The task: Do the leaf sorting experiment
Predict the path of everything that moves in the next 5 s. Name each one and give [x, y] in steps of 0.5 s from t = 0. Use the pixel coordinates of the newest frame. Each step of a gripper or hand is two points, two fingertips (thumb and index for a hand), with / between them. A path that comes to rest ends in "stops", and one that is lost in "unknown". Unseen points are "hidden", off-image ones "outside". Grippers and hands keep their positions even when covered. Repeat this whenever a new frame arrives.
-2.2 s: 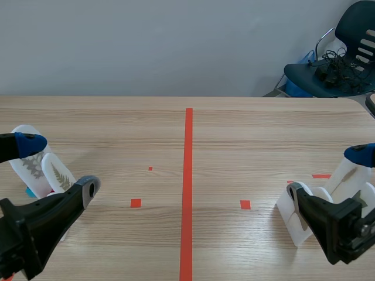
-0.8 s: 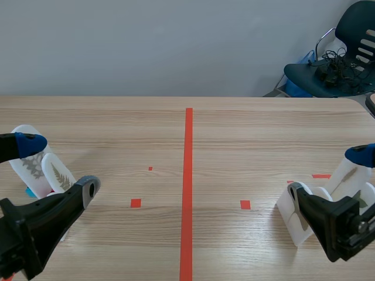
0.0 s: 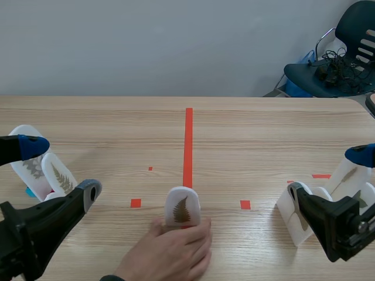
white arched plaque with broad fern leaf: [182, 207] [182, 207] [182, 207] [183, 208] [185, 213] [131, 215] [80, 226] [76, 218] [76, 215] stops
human hand: [158, 220]/[209, 220] [111, 263]/[139, 263] outside outside outside outside outside outside outside outside [146, 212]/[196, 204]
robot's left gripper: [55, 152]/[100, 187] [94, 178]/[135, 225] [157, 186]/[191, 230] [182, 193]/[216, 226] [198, 212]/[200, 213] [135, 189]/[137, 190] [83, 214]/[85, 215] [70, 205]/[88, 207] [40, 91]/[87, 108] [81, 146]/[133, 179] [84, 149]/[134, 182]
robot's right gripper: [292, 181]/[344, 152] [292, 181]/[344, 152] [292, 181]/[344, 152] [292, 181]/[344, 152] [292, 181]/[344, 152] [292, 182]/[344, 153] [292, 183]/[344, 153] [292, 182]/[344, 153] [292, 183]/[344, 153] [288, 161]/[344, 127] [288, 161]/[344, 128]

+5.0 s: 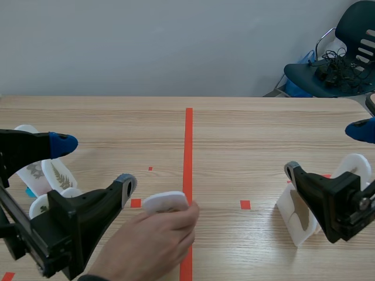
white plaque with small leafy sprig: [167, 208] [192, 187] [192, 187] [192, 187] [193, 188] [194, 177] [128, 143] [32, 122] [1, 190] [2, 201] [4, 210]
human hand: [146, 212]/[196, 204] [166, 198]/[216, 203] outside outside outside outside outside outside outside outside outside
robot's left gripper: [84, 149]/[134, 182] [84, 149]/[134, 182] [123, 155]/[171, 199] [175, 167]/[211, 205] [188, 183]/[212, 206] [208, 184]/[209, 185] [147, 152]/[148, 153] outside outside [6, 193]/[7, 193] outside/[21, 197]

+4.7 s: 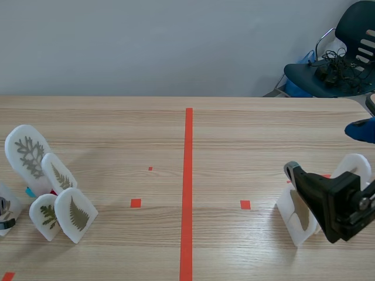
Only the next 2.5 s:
robot's left gripper: [5, 202]/[7, 202] outside/[2, 172] [17, 103]/[52, 137] [82, 153]/[118, 193] [83, 143]/[119, 181] unknown
robot's right gripper: [288, 161]/[344, 128] [288, 161]/[344, 128] [290, 158]/[347, 124] [295, 131]/[356, 100] [295, 131]/[356, 100] unknown

